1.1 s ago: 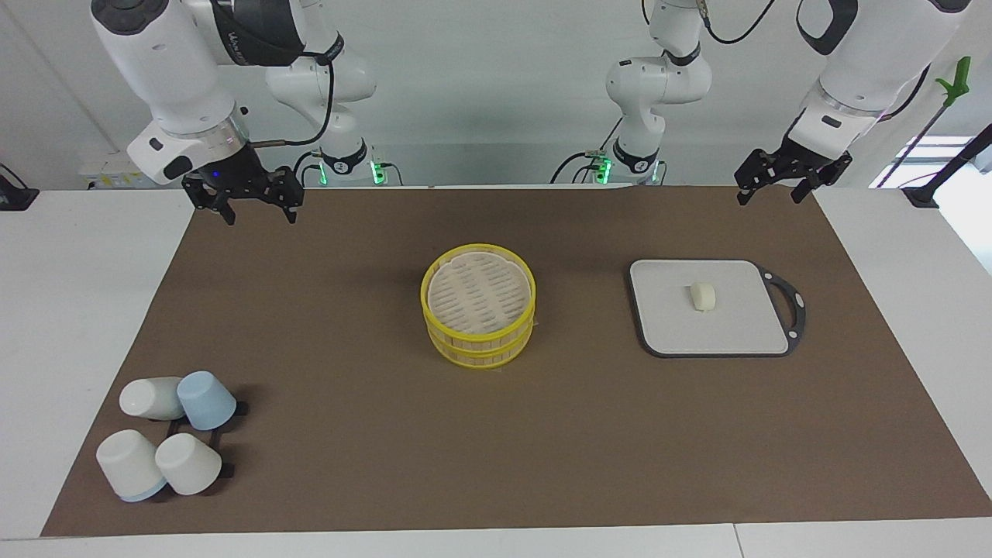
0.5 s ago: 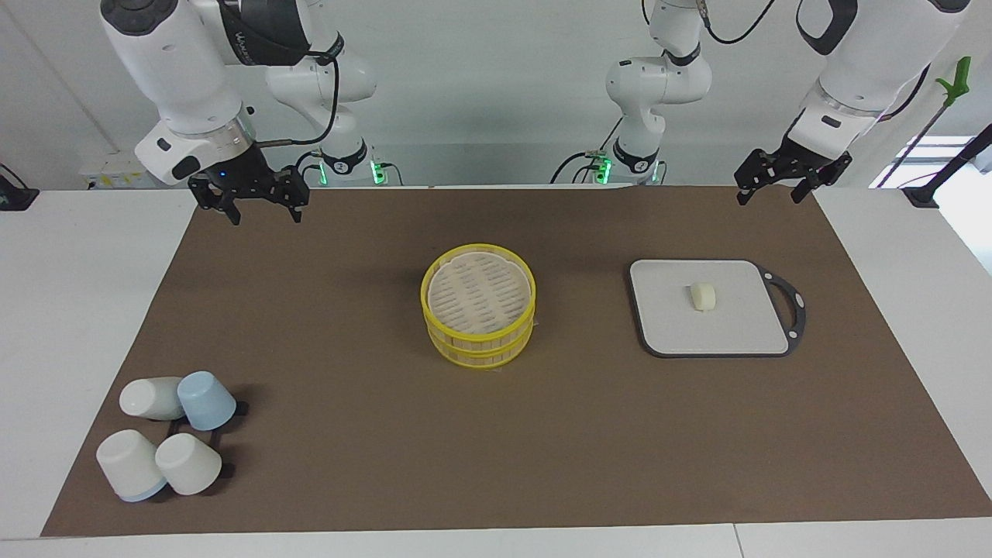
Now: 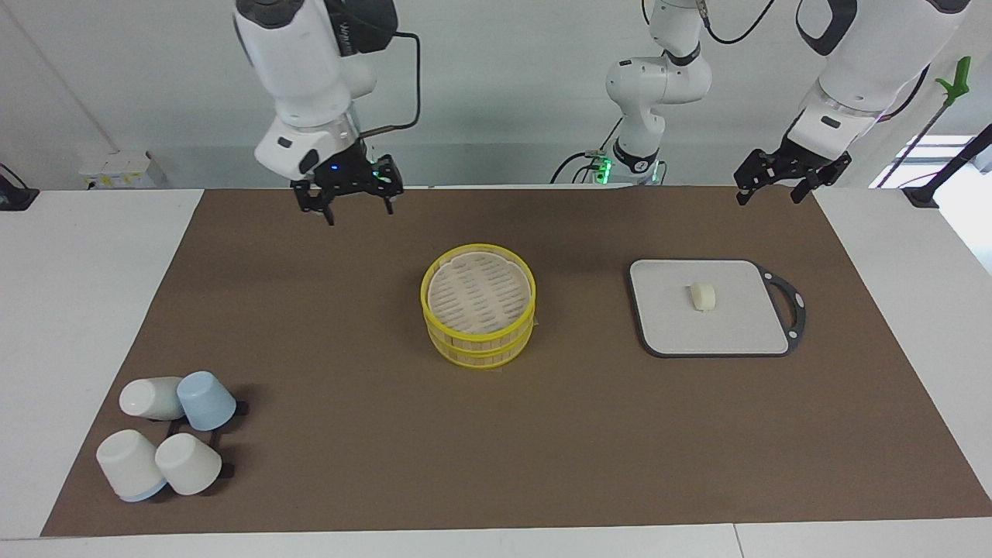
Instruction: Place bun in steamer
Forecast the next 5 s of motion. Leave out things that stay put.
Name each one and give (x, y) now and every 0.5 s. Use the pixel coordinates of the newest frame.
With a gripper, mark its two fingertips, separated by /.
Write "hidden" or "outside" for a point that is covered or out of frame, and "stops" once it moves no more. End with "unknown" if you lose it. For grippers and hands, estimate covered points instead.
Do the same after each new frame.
yellow-rimmed woven steamer lid: (479, 296) (479, 296) (479, 296) (479, 296) (471, 295) (453, 294) (372, 297) (266, 310) (254, 317) (321, 310) (413, 302)
small white bun: (702, 296) (702, 296) (702, 296) (701, 297) (706, 291) (719, 277) (650, 278) (524, 296) (496, 305) stops
robot's left gripper: (743, 202)/(794, 199) (718, 252)/(761, 251) (684, 287)/(723, 286) (680, 294)/(715, 292) (693, 296)/(702, 296) (716, 277)/(726, 276) (672, 270)/(682, 268) (498, 297)/(508, 295) (481, 309)/(501, 305) (489, 304)/(528, 294) (649, 287)/(689, 273)
robot's right gripper: (331, 222)/(385, 212) (507, 278)/(554, 271) (516, 294)/(561, 288) (514, 296)/(556, 290) (531, 298)/(540, 297) (531, 296)/(535, 295) (424, 290)/(428, 290) (326, 299)/(331, 298) (322, 302)/(326, 301) (339, 298)/(344, 297) (469, 287)/(474, 286)

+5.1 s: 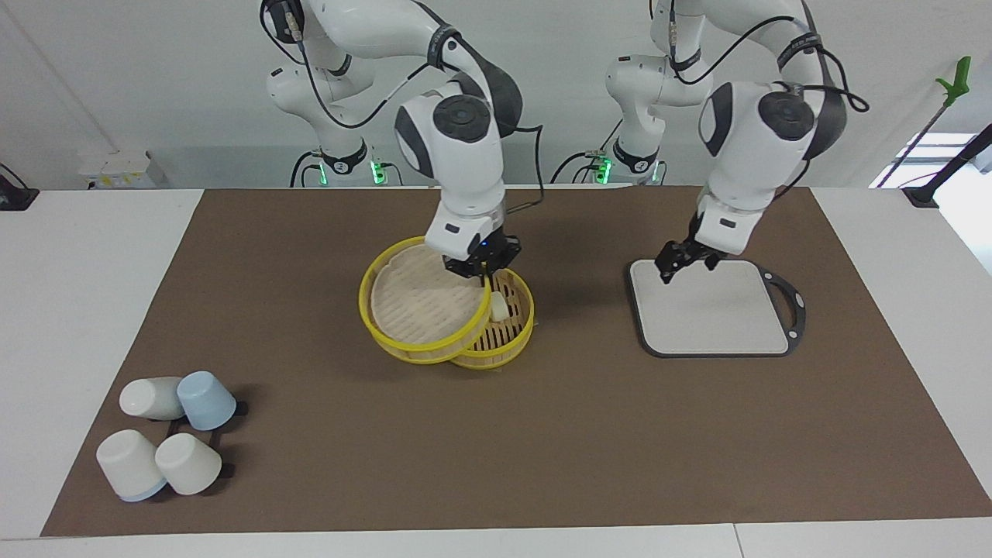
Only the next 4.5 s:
yellow-rimmed woven steamer lid: (425, 301) (467, 293) (479, 295) stops
robot's left gripper: (668, 280)/(710, 268) (724, 225)/(772, 222) (731, 213)/(780, 211) stops
robot's right gripper: (487, 284)/(491, 283) (520, 284)/(524, 283) (531, 289)/(535, 288) (531, 293)/(538, 292) (519, 294)/(556, 285) (451, 286)/(498, 280) (310, 242)/(364, 239) (261, 230)/(315, 225) (250, 234)/(305, 230) (245, 235)/(300, 232)

